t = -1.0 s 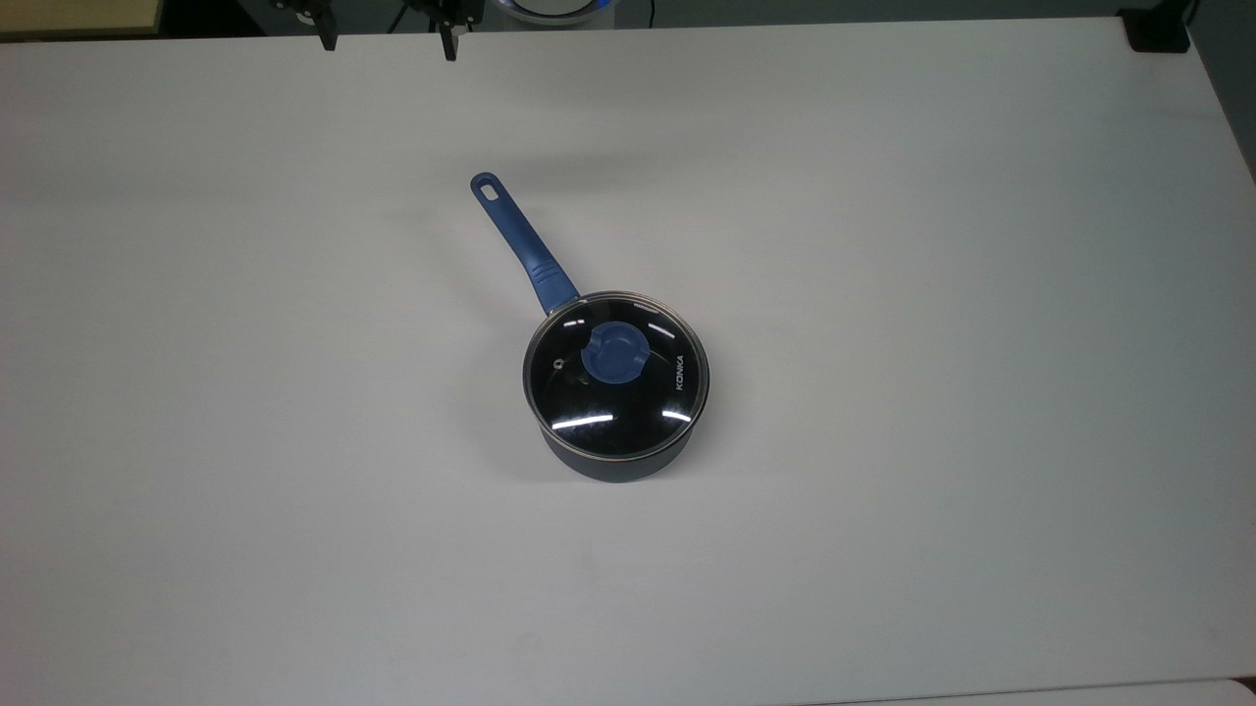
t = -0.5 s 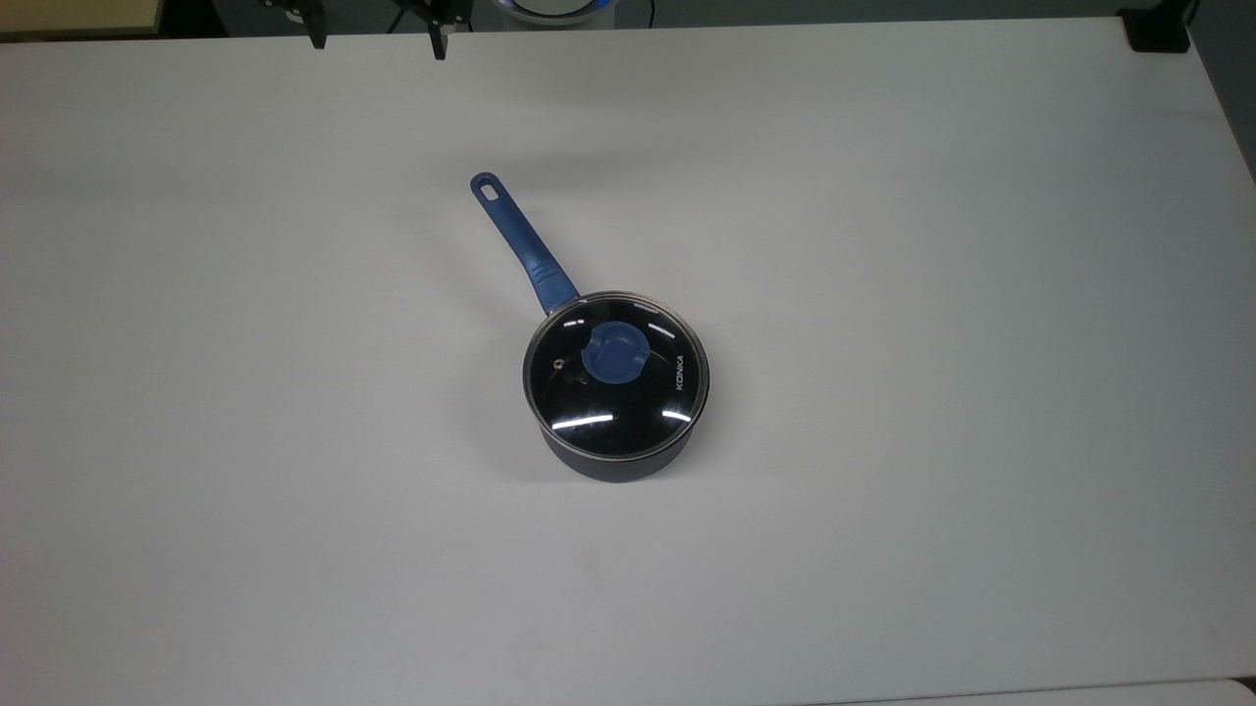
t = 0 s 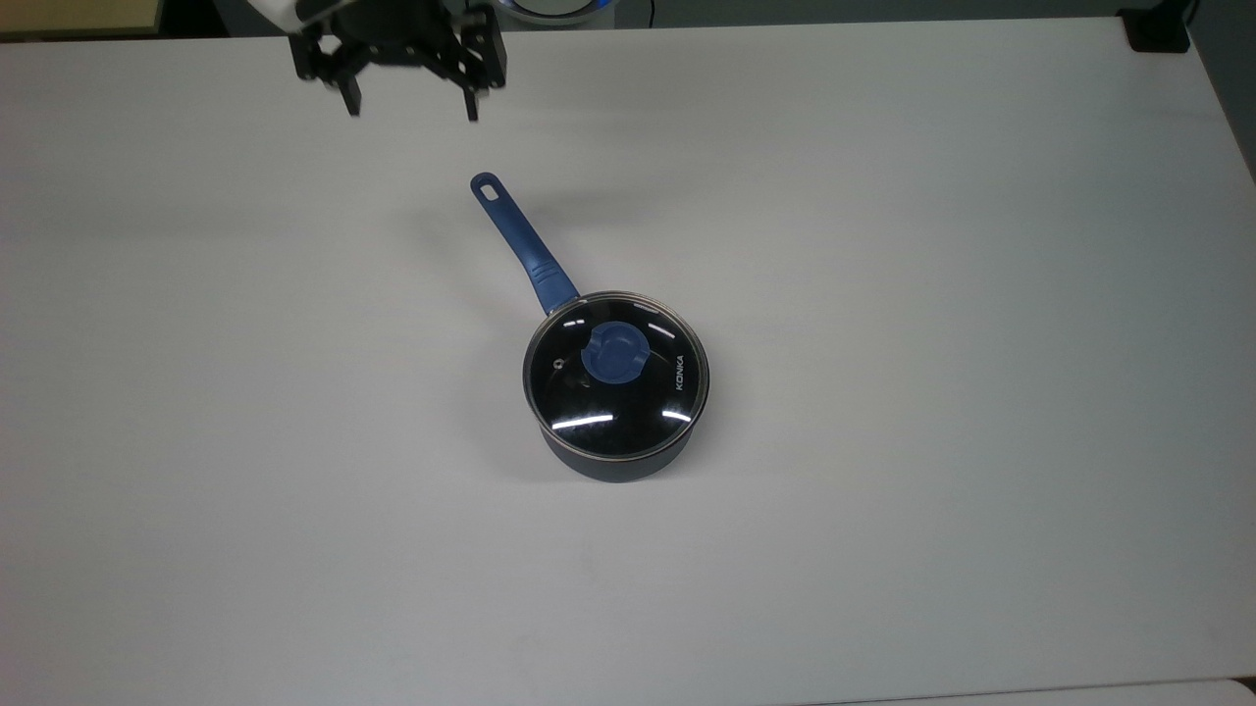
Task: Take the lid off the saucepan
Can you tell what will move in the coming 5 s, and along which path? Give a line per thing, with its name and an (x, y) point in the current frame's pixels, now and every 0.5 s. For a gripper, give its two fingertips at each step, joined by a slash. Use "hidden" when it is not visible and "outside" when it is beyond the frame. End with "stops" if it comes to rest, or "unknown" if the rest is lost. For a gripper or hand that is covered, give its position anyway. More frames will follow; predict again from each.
glass lid with blue knob: (616, 375) (616, 375) (616, 375) (616, 375) (616, 375) (616, 375) (571, 336) (377, 317) (291, 344) (269, 349) (270, 350)
black two-finger gripper: (355, 114)/(473, 120) (473, 262)/(583, 251) (523, 308)/(631, 308) (558, 341)/(660, 350) (578, 352)/(655, 360) (581, 353)/(653, 361) (528, 313)/(610, 317) (330, 296)/(401, 311) (246, 322)/(309, 342) (226, 329)/(286, 348) (218, 306)/(298, 332)

